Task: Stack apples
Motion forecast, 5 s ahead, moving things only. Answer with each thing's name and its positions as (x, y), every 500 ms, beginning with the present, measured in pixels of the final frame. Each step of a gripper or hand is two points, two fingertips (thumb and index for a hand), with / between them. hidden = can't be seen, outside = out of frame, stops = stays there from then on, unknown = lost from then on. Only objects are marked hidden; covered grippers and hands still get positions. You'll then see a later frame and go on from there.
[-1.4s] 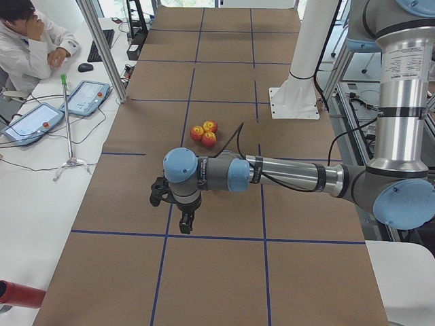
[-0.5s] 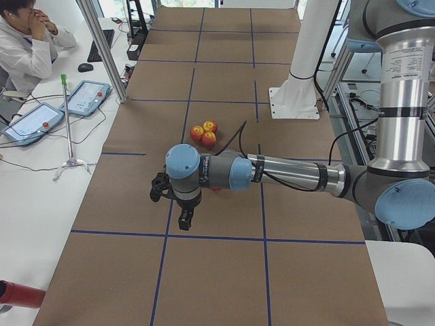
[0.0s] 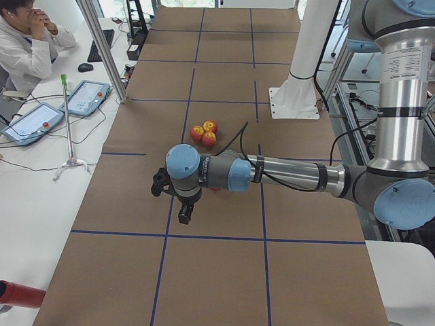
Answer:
red-yellow apple: (215, 182) (215, 182) (215, 182) (215, 182) (214, 176) (207, 146) (203, 124) stops
hand on the left: (33, 16)/(40, 12) (34, 16)/(42, 11) (36, 17)/(44, 11) (39, 18)/(47, 11) (42, 20)/(51, 13) (40, 17)/(50, 13) (38, 15)/(49, 14) (38, 16)/(49, 15) (39, 17)/(48, 17) (38, 18)/(46, 17) (37, 18)/(42, 15)
hand on the right: (43, 20)/(37, 13) (45, 19)/(42, 12) (46, 18)/(46, 10) (48, 18)/(51, 10) (50, 20)/(52, 13) (48, 20)/(47, 13) (46, 20)/(43, 13) stops
robot's left gripper: (191, 202)/(200, 181) (206, 186)/(209, 168) (212, 188)/(214, 170) (215, 190)/(217, 174) (215, 189)/(217, 175) (207, 152)/(209, 140) (203, 132)/(204, 121) (205, 133)/(206, 123) stops

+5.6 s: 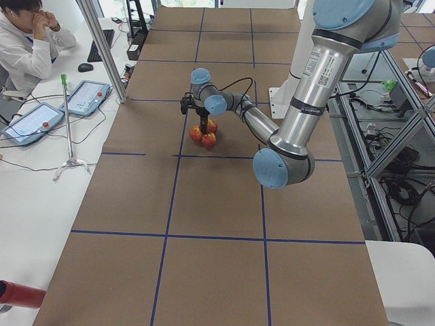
hand on the left: (36, 17)/(41, 14) (39, 18)/(46, 16) (40, 20)/(49, 17) (37, 18)/(45, 16) (35, 17)/(42, 15) (35, 17)/(42, 15) (36, 17)/(42, 16) (38, 20)/(46, 17) (35, 18)/(38, 13) (32, 16)/(29, 8) (29, 17)/(24, 9)
hand on the right: (43, 18)/(39, 12) (46, 20)/(42, 14) (47, 21)/(44, 15) (45, 20)/(41, 14) (44, 19)/(38, 13) (44, 20)/(39, 13) (44, 20)/(39, 14) (46, 20)/(42, 14) (44, 18)/(39, 9) (42, 16)/(36, 4) (42, 16)/(37, 3)
robot's left gripper: (205, 134)/(206, 121) (206, 133)/(208, 118) (203, 150)/(207, 134) (202, 188)/(210, 171) (204, 238)/(213, 215) (209, 249)/(212, 222) (208, 247)/(209, 220) (205, 243)/(207, 217) (198, 232)/(200, 208) (202, 231)/(206, 207) (203, 231)/(207, 206)

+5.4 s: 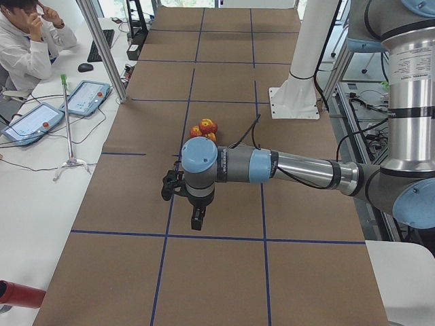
hand on the left: (26, 18)/(20, 10) (25, 19)/(20, 10) (25, 19)/(20, 10) (25, 19)/(20, 10) (25, 19)/(20, 11) (24, 19)/(21, 12) (20, 20)/(24, 14) (19, 20)/(25, 14) (20, 20)/(25, 15) (22, 20)/(26, 15) (27, 20)/(31, 15)
robot's left gripper: (199, 226)/(204, 201) (195, 216)/(202, 192) (190, 217)/(197, 193) (190, 222)/(197, 198) (191, 224)/(197, 200) (190, 223)/(196, 199) stops

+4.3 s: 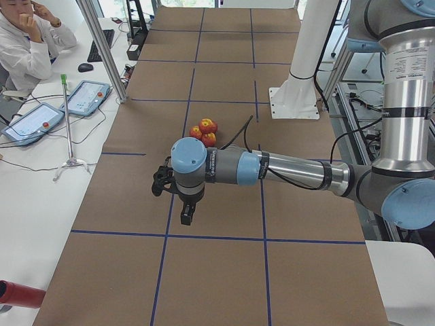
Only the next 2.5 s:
hand on the left: (20, 20)/(25, 15) (25, 20)/(29, 15) (30, 20)/(34, 15) (37, 31)/(41, 27) (47, 51)/(52, 47) (57, 70)/(62, 68)

